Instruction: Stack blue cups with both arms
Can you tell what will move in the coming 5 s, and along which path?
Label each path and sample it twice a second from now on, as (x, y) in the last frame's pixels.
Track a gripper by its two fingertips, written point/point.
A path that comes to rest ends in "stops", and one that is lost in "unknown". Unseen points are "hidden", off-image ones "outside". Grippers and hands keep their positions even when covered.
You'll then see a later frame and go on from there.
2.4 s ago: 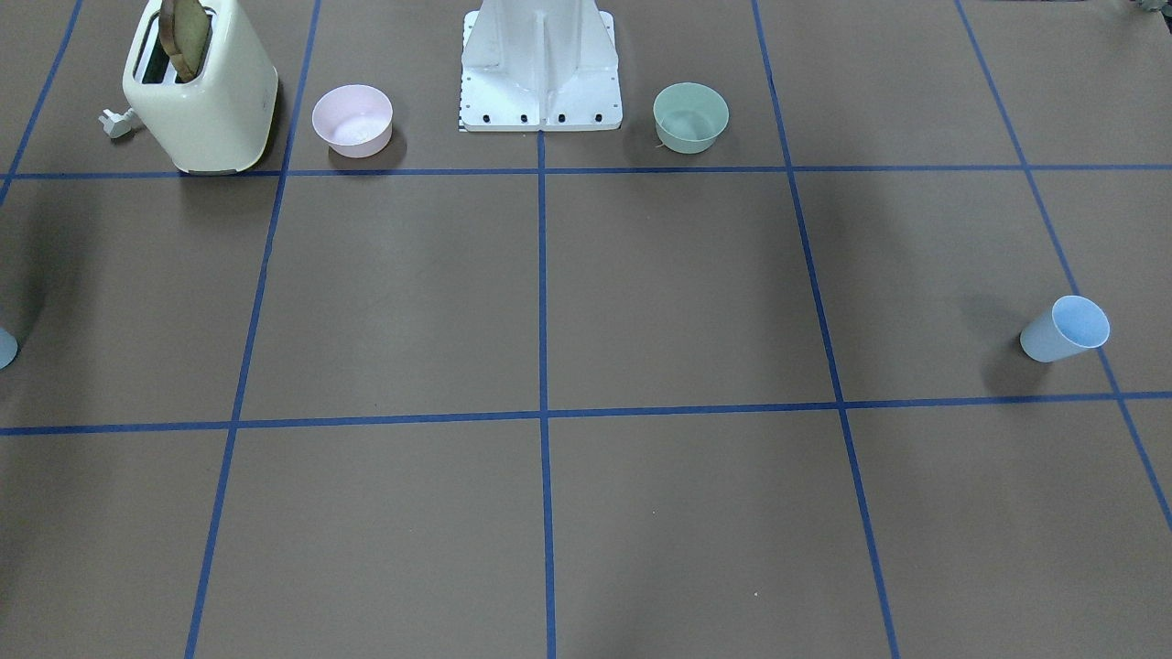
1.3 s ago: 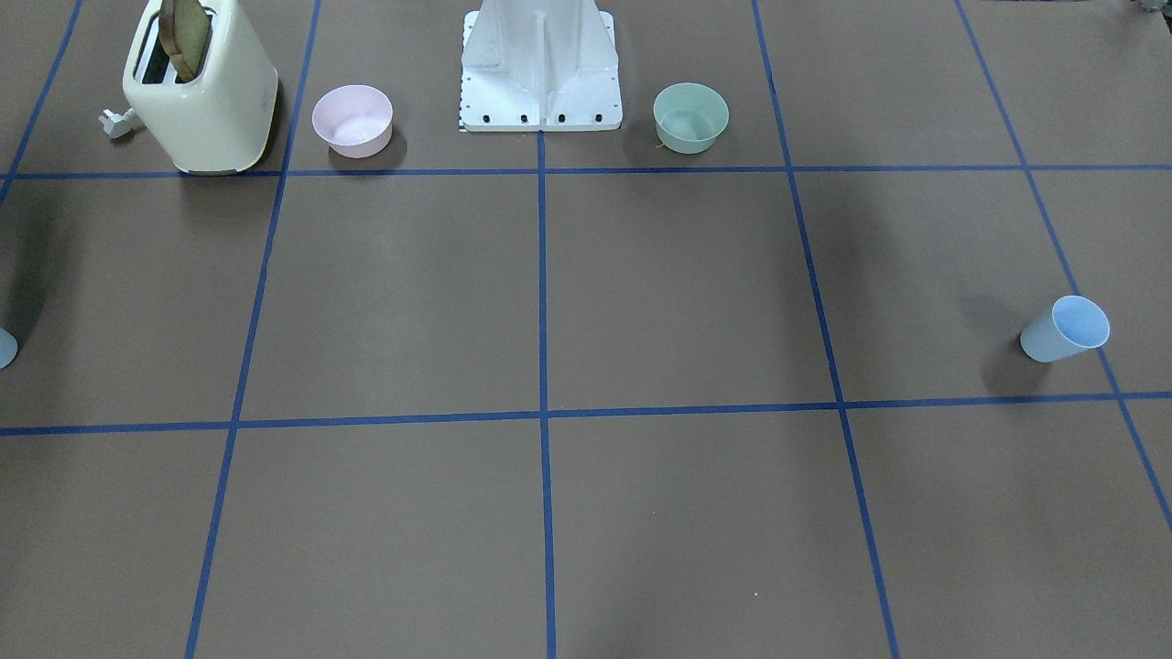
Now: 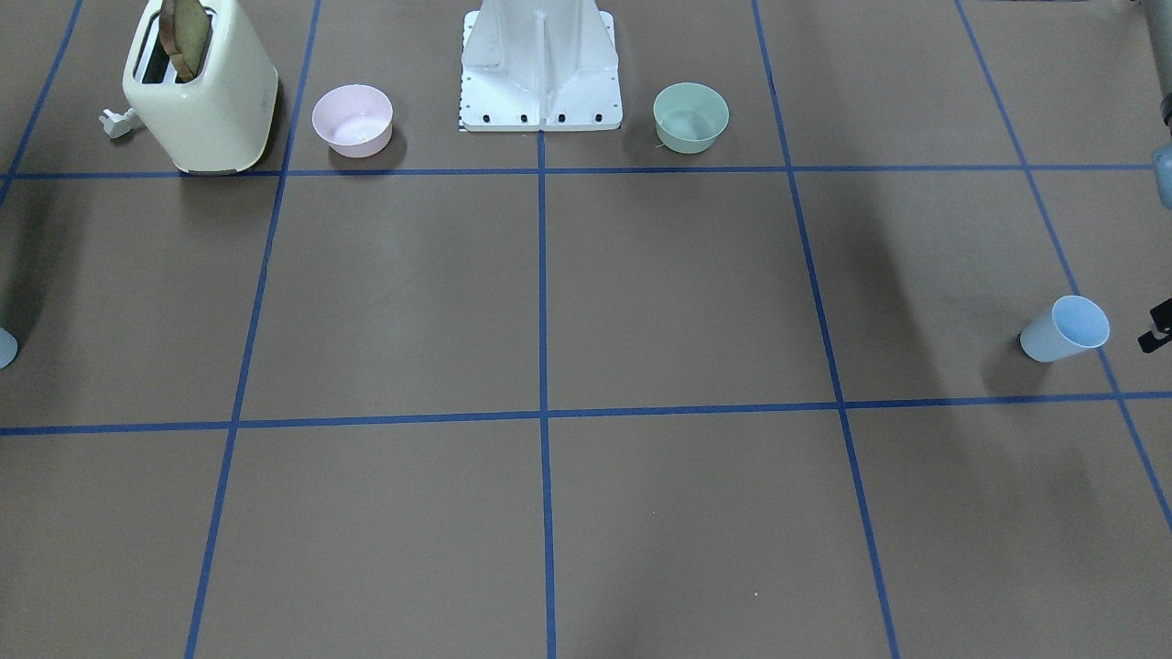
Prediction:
light blue cup: (1064, 329) (1064, 329) (1064, 329) (1064, 329) (1064, 329) (1064, 329) (1010, 318) (957, 306) (903, 294) (842, 283) (781, 273)
robot's left gripper: outside/(1145, 348) outside/(1112, 340) (1157, 347)/(1095, 334) (1144, 343)/(1083, 330) (1132, 344)/(1076, 333) (1099, 344)/(1091, 342) (1089, 342)/(1088, 342) (1055, 322)/(1053, 321) (942, 298)/(940, 298) (851, 282)/(849, 282) (784, 271)/(782, 271)

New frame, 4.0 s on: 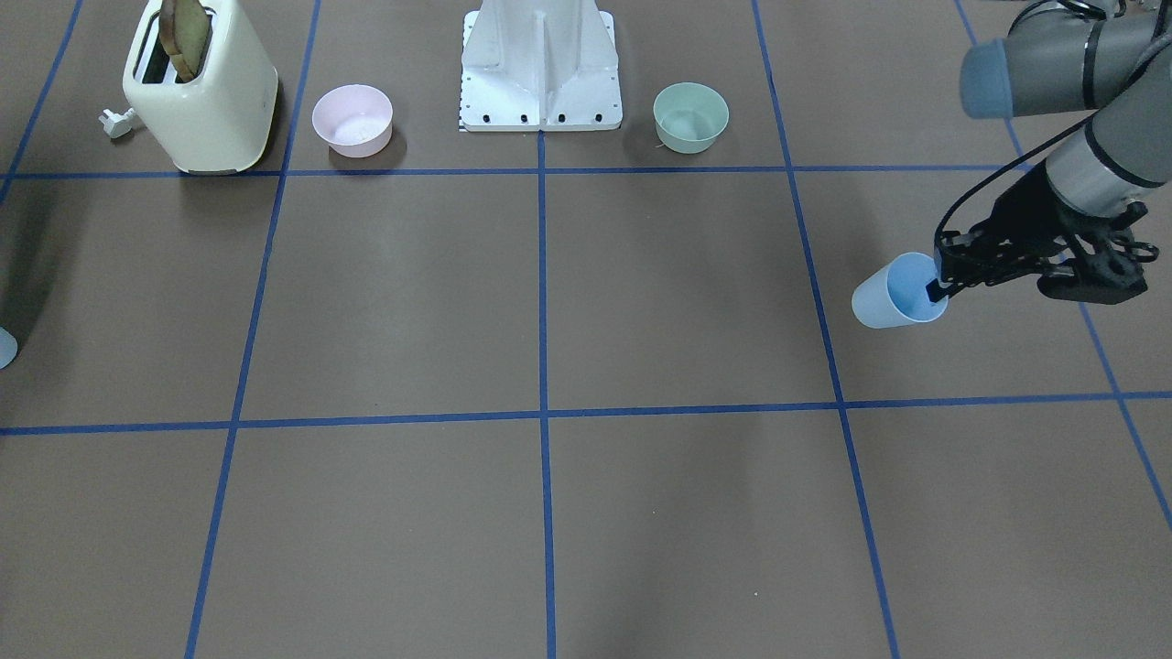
light blue cup: (899, 293) (838, 283) (777, 273) (716, 262) (670, 254) (630, 255) (593, 264) (565, 269) (557, 267) (549, 266) (546, 265)
robot's left gripper: (934, 297)/(932, 296) (846, 282)/(844, 281) (782, 271)/(780, 271) (747, 263)/(745, 263) (706, 256)/(705, 255) (650, 254)/(648, 254) (613, 260)/(612, 260) (586, 263)/(584, 264) (579, 267)/(578, 267) (578, 269)/(576, 269) (589, 266)/(557, 267)

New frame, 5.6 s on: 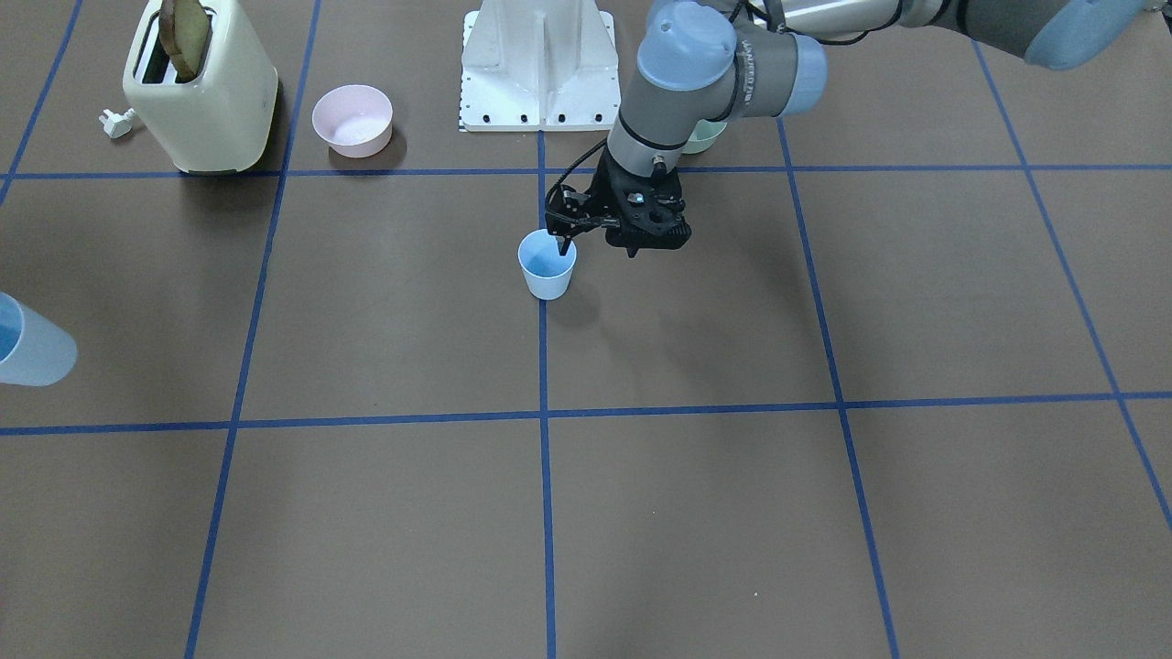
light blue cup: (22, 341) (122, 315) (222, 289) (347, 258) (463, 233) (523, 231) (541, 237) (553, 241) (553, 238) stops
robot's left gripper: (626, 251)/(564, 249) (723, 273)/(659, 265) (848, 300)/(781, 288) (943, 309)/(875, 295) (995, 305)/(927, 288) (1005, 298)/(938, 281) (1009, 298)/(943, 281) (1048, 282)/(983, 264) (1131, 271)/(1065, 252) outside/(1138, 256) outside
robot's right gripper: outside (106, 301)/(102, 301) (244, 271)/(241, 271) (374, 240)/(371, 239) (458, 220)/(455, 219) (505, 227)/(502, 227) (524, 239)/(521, 239) (527, 235)/(524, 234) (527, 232)/(524, 232) (525, 230)/(522, 229) (522, 223)/(519, 222)

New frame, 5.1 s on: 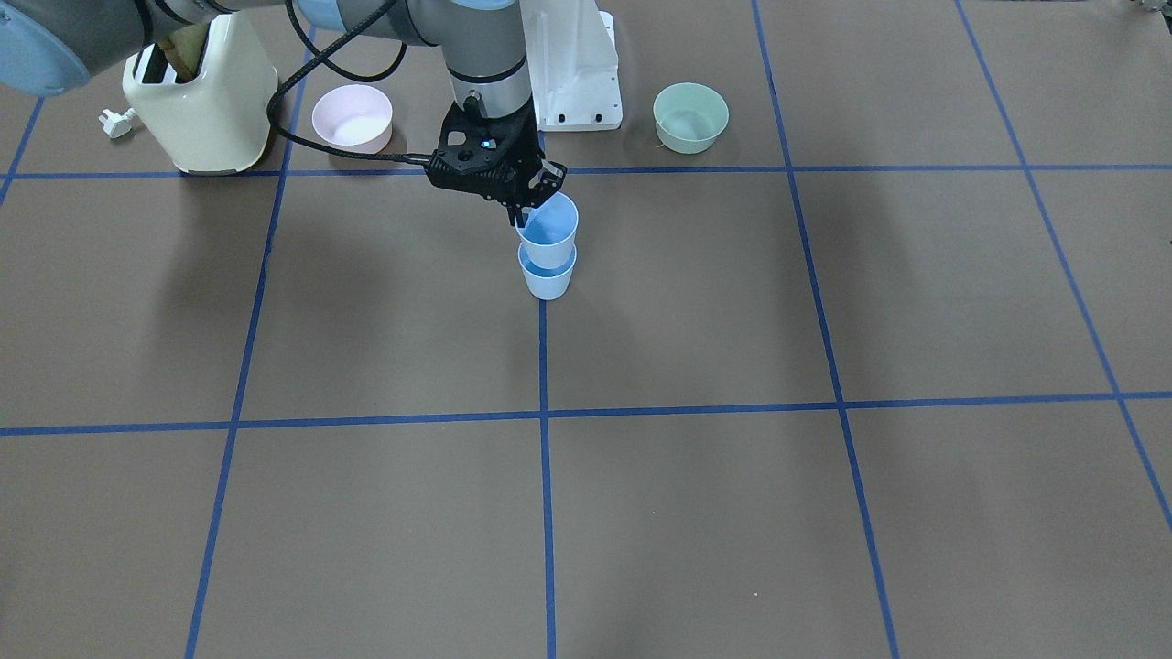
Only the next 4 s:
light blue cup: (548, 231) (548, 231) (549, 231) (549, 237) (548, 246) (548, 254) stops
robot's right gripper: (519, 223)/(516, 223) (519, 222)/(516, 221) (524, 223)/(522, 222) (532, 227)/(512, 224) (531, 238)/(464, 230) (414, 278)/(338, 272) (168, 325)/(79, 326) outside outside

